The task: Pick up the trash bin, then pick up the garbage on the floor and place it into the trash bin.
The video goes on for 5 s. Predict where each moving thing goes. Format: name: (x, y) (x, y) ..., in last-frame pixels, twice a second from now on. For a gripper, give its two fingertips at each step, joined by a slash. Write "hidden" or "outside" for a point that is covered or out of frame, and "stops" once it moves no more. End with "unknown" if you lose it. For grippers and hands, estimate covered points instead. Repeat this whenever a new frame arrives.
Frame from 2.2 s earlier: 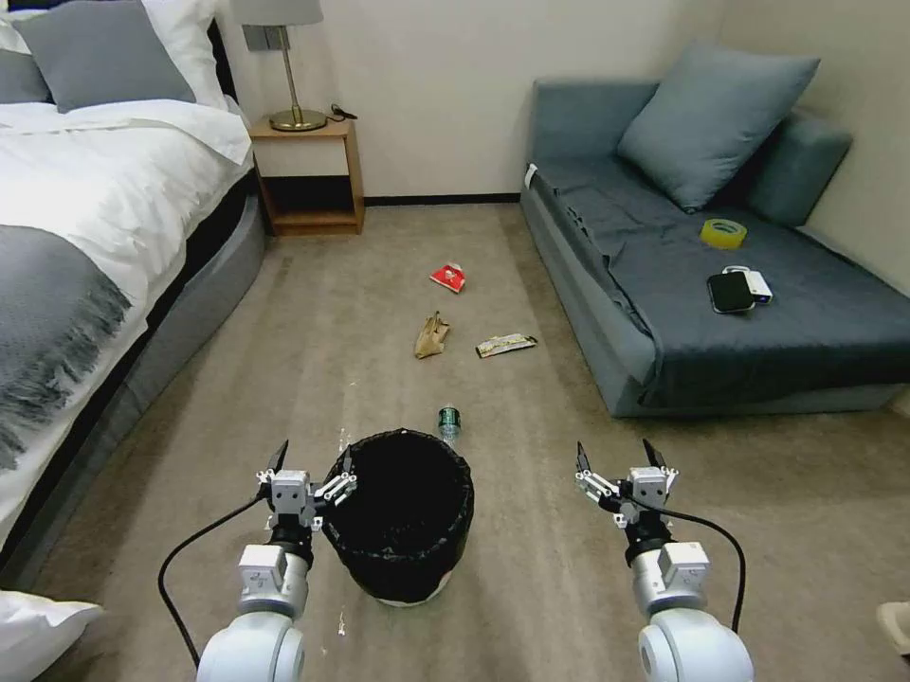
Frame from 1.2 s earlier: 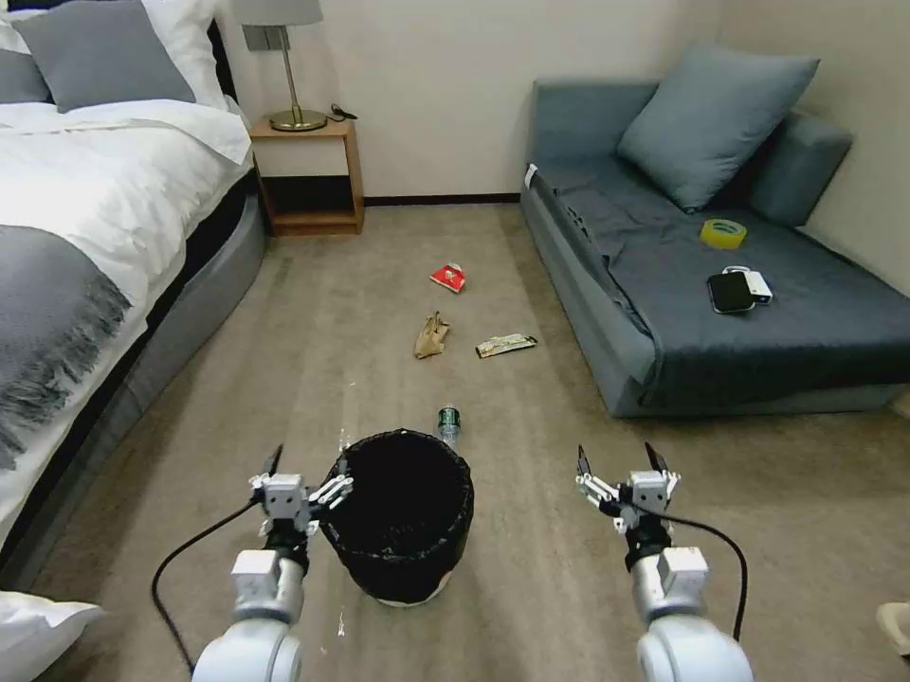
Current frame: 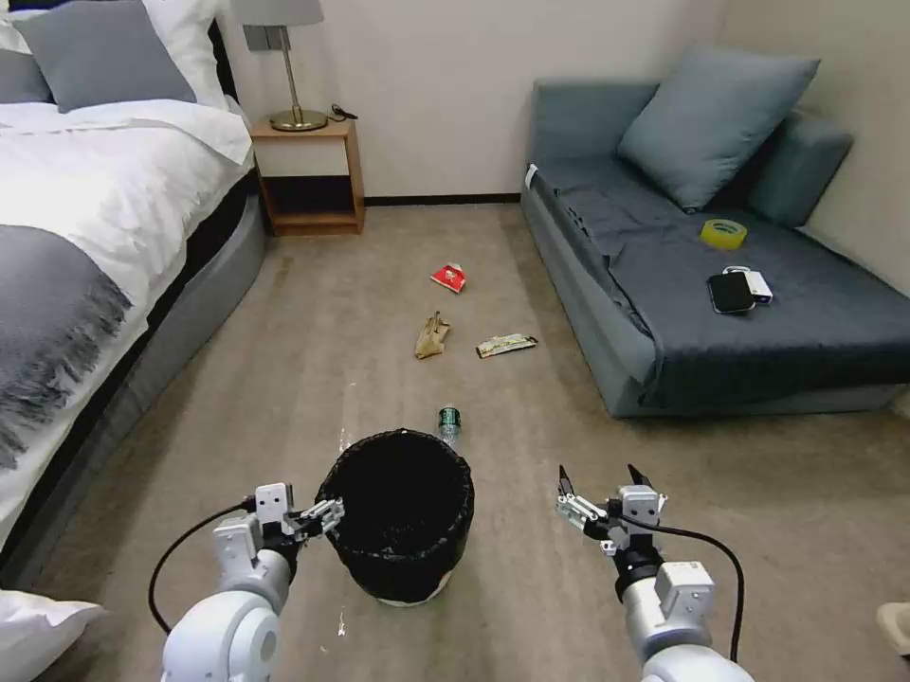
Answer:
black-lined trash bin: (397, 514) (397, 514) (397, 515) (388, 514) (361, 502) (341, 490) (321, 478) (305, 468) (294, 463) (283, 460) (277, 460)
plastic bottle with green label: (449, 433) (449, 433) (449, 433) (449, 433) (449, 433) (449, 433) (449, 433) (449, 438) (449, 454) (448, 479) (449, 517)
yellow and white snack wrapper: (506, 344) (506, 344) (506, 344) (506, 344) (506, 344) (506, 344) (506, 344) (507, 348) (508, 358) (510, 374) (514, 397)
crumpled brown paper bag: (431, 337) (431, 337) (431, 337) (431, 337) (431, 337) (431, 337) (431, 337) (431, 340) (430, 350) (429, 365) (429, 387)
robot's left gripper: (280, 503)/(340, 492) (297, 511)/(339, 500) (328, 508)/(338, 505) (325, 505)/(327, 504) (288, 474)/(291, 473) (246, 456)/(249, 455) (240, 457)/(243, 456) (227, 456)/(230, 455) (216, 453)/(219, 451) (205, 450)/(209, 449) (198, 450)/(202, 449)
robot's right gripper: (632, 471)/(563, 472) (617, 463)/(551, 465) (616, 463)/(551, 463) (619, 464)/(554, 463) (633, 462)/(563, 467) (625, 459)/(553, 468) (613, 463)/(542, 474) (609, 467)/(538, 478) (606, 469)/(536, 480) (602, 469)/(532, 480) (591, 473)/(522, 484)

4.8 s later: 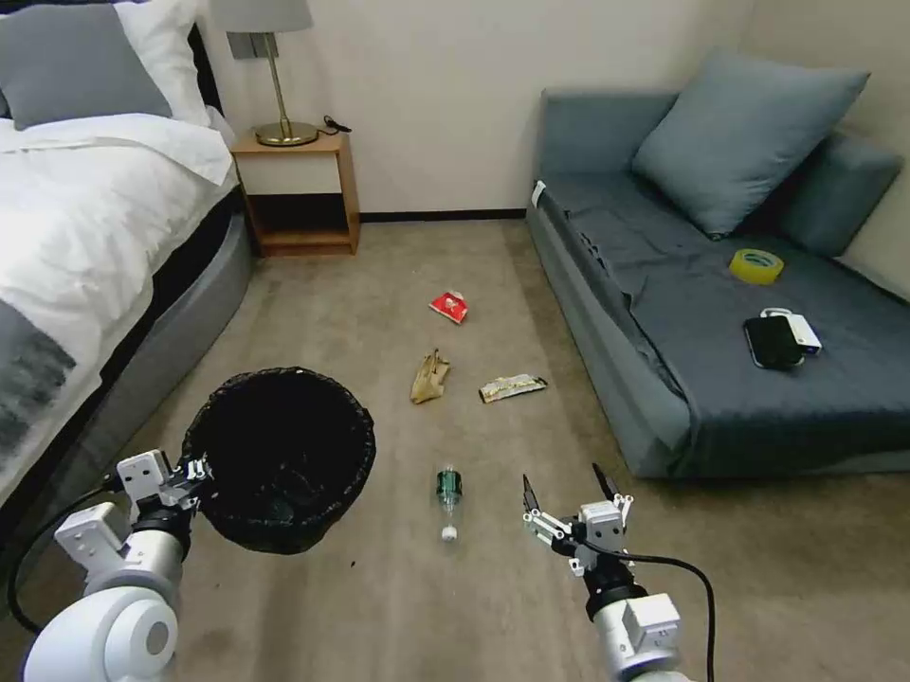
black-lined trash bin: (279, 459) (271, 465) (254, 476) (232, 486) (219, 489) (210, 492) (218, 490) (242, 490) (293, 494) (327, 501) (336, 496)
plastic bottle with green label: (449, 500) (449, 538) (449, 557) (449, 557) (449, 557) (449, 557) (452, 546) (458, 500) (435, 375) (358, 378) (331, 435)
yellow and white snack wrapper: (512, 386) (516, 409) (518, 419) stops
crumpled brown paper bag: (429, 378) (429, 399) (428, 409) stops
robot's left gripper: (200, 450)/(204, 449) (194, 455)/(197, 454) (176, 464)/(180, 463) (147, 477)/(151, 476) (134, 483)/(138, 482) (126, 487)/(130, 485) (134, 485)/(138, 484) (166, 482)/(170, 480) (226, 484)/(229, 483) (266, 484)/(269, 483) (270, 481)/(273, 480)
robot's right gripper: (596, 471)/(527, 482) (576, 478)/(509, 491) (507, 506)/(448, 520) (474, 544)/(421, 555) (481, 553)/(433, 566) (477, 560)/(436, 575) (467, 564)/(451, 570) (471, 520)/(461, 523) (440, 383)/(427, 386) (339, 426)/(325, 435) (310, 498)/(297, 508)

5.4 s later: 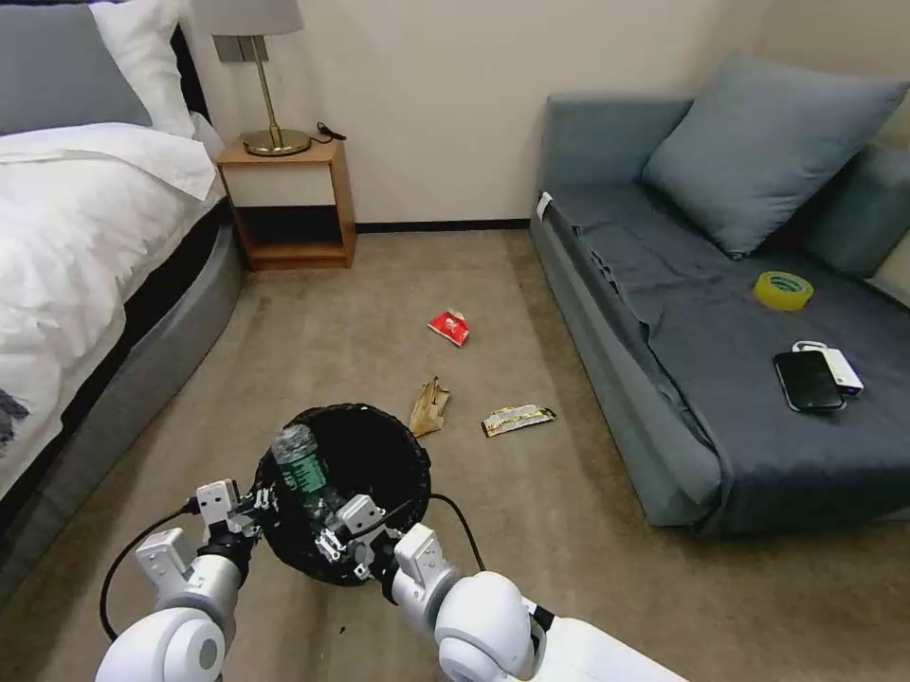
black-lined trash bin: (343, 493) (336, 490) (325, 483) (323, 477) (315, 475) (307, 474) (300, 476) (296, 475) (296, 473) stops
plastic bottle with green label: (309, 480) (322, 519) (324, 517) (321, 517) (317, 515) (313, 515) (307, 517) (305, 516) (304, 515) (300, 512) (300, 508)
yellow and white snack wrapper: (518, 419) (518, 419) (518, 419) (518, 419) (518, 419) (518, 419) (518, 419) (519, 432) (521, 453) (525, 481) (528, 501)
crumpled brown paper bag: (428, 409) (428, 409) (428, 409) (428, 409) (428, 409) (428, 409) (428, 409) (427, 422) (425, 442) (424, 470) (423, 490)
robot's left gripper: (273, 478)/(276, 477) (266, 474)/(269, 473) (255, 467)/(258, 466) (251, 466)/(254, 465) (248, 464)/(250, 464) (235, 461)/(238, 460) (227, 466)/(230, 464) (222, 466)/(226, 465) (222, 466)/(225, 465) (214, 463)/(217, 462) (215, 461)/(218, 460)
robot's right gripper: (332, 502)/(312, 519) (366, 479)/(315, 520) (462, 382)/(400, 416) (623, 392)/(549, 404) (650, 447)/(572, 457) (637, 464)/(561, 476) (612, 473)/(538, 488) (606, 473)/(532, 489) (604, 472)/(531, 488) (601, 474)/(530, 491) (592, 479)/(523, 496)

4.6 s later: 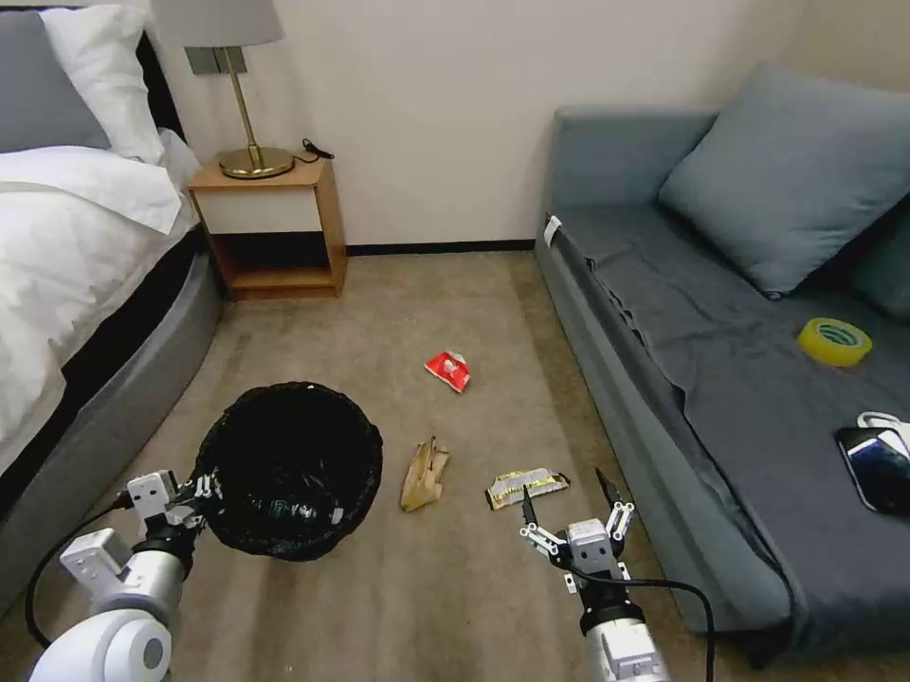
yellow and white snack wrapper: (526, 487) (528, 504) (530, 521) (532, 531) (532, 531) (532, 531) (532, 531) (535, 535) (537, 534) (537, 519) (537, 500)
crumpled brown paper bag: (424, 476) (423, 493) (422, 510) (421, 520) stops
robot's left gripper: (214, 462)/(217, 461) (216, 461)/(219, 460) (231, 452)/(234, 451) (228, 445)/(231, 444) (218, 451)/(221, 450) (216, 444)/(219, 443) (212, 447)/(215, 446) stops
robot's right gripper: (600, 475)/(529, 492) (590, 480)/(522, 498) (565, 466)/(507, 480) (540, 498)/(489, 499) (544, 540)/(495, 527) (546, 528)/(500, 513) (547, 530)/(502, 514) (553, 544)/(507, 531) (557, 543)/(512, 531) (543, 538)/(514, 530) (530, 532)/(528, 531)

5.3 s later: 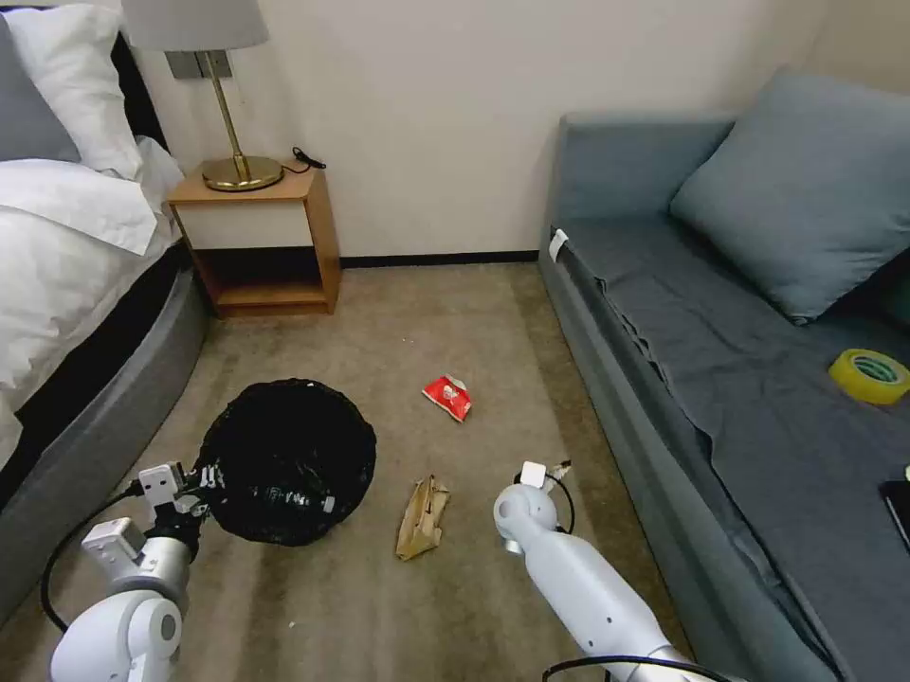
black-lined trash bin: (286, 462) (286, 465) (297, 470) (300, 470) (303, 469) (298, 465) (287, 459) (280, 460) (274, 464) (267, 464) (260, 465)
plastic bottle with green label: (291, 500) (293, 503) (304, 510) (304, 508) (303, 507) (299, 503) (291, 498) (286, 500) (281, 503) (275, 504) (269, 504)
yellow and white snack wrapper: (537, 489) (512, 404) (418, 320) (378, 388) (337, 456) (317, 480) (311, 475) (306, 477) (300, 480) (293, 480) (286, 480)
robot's left gripper: (216, 451)/(219, 451) (216, 456)/(219, 455) (226, 460)/(229, 459) (233, 460)/(236, 459) (235, 463)/(238, 462) (221, 463)/(224, 462) (210, 453)/(213, 452) (206, 456)/(209, 455) (199, 457)/(202, 456) (197, 457)/(200, 456) (184, 462)/(187, 461)
robot's right gripper: (529, 513)/(528, 513) (491, 431)/(490, 431) (401, 355)/(400, 355) (326, 439)/(326, 439) (334, 477)/(317, 493) (443, 398)/(392, 435) (594, 388)/(523, 412) (627, 428)/(549, 443) (602, 453)/(527, 465) stops

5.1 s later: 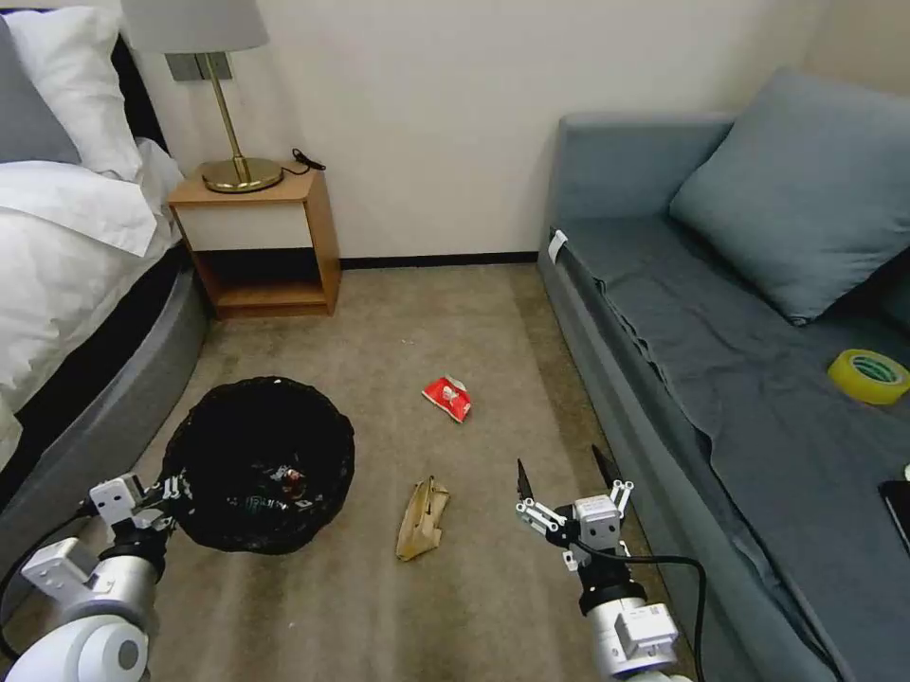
black-lined trash bin: (259, 465) (247, 467) (242, 467) (236, 470) (239, 477) (244, 482) (223, 486) (208, 491) stops
plastic bottle with green label: (267, 504) (256, 507) (250, 507) (247, 510) (248, 516) (251, 521) (234, 525) (219, 528) stops
yellow and white snack wrapper: (284, 480) (273, 483) (269, 483) (264, 485) (265, 492) (268, 496) (249, 501) (236, 503) stops
crumpled brown paper bag: (421, 520) (421, 524) (421, 540) (420, 564) stops
robot's left gripper: (181, 463)/(184, 462) (169, 466)/(172, 464) (162, 467)/(166, 465) (156, 469)/(159, 468) (160, 475)/(163, 473) (169, 478)/(172, 477) (139, 487)/(142, 486) (121, 493)/(124, 491) (121, 492)/(124, 490) (126, 491)/(129, 490) (132, 490)/(135, 489)
robot's right gripper: (595, 453)/(522, 467) (590, 454)/(517, 468) (586, 456)/(513, 472) (575, 458)/(504, 475) (517, 466)/(457, 490) (447, 514)/(393, 533) (446, 536)/(394, 545) (448, 529)/(401, 538) (452, 546)/(409, 556) (435, 554)/(417, 559) (434, 524)/(433, 524)

